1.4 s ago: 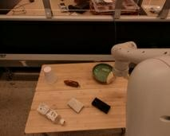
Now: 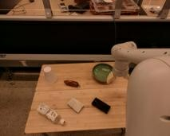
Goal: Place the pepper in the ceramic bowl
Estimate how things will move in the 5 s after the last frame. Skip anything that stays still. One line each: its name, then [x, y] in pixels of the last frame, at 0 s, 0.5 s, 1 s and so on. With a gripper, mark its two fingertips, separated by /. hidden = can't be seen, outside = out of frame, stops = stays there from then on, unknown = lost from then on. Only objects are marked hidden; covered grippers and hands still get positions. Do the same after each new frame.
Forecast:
robot's right gripper: [126, 81]/[108, 83] [126, 81]/[108, 83] [121, 76]/[103, 79] [104, 63]/[89, 71] [101, 62]/[87, 71] [84, 62]/[73, 73] [79, 66]/[71, 78] [76, 71]/[69, 83] [75, 73]/[69, 85] [75, 76]/[70, 88] [74, 80]/[70, 88]

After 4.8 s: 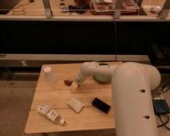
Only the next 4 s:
dark red pepper: [72, 84] [70, 85] [69, 79] [79, 70] [94, 62] [102, 65] [103, 71] [103, 72] [103, 74]
robot's right gripper: [75, 78]/[70, 89] [72, 83]/[71, 87] [71, 80]/[70, 81] [79, 70]/[79, 70] [96, 63]/[95, 63] [104, 66]/[103, 66] [106, 71]/[99, 73] [109, 71]/[96, 74] [109, 71]/[96, 74]

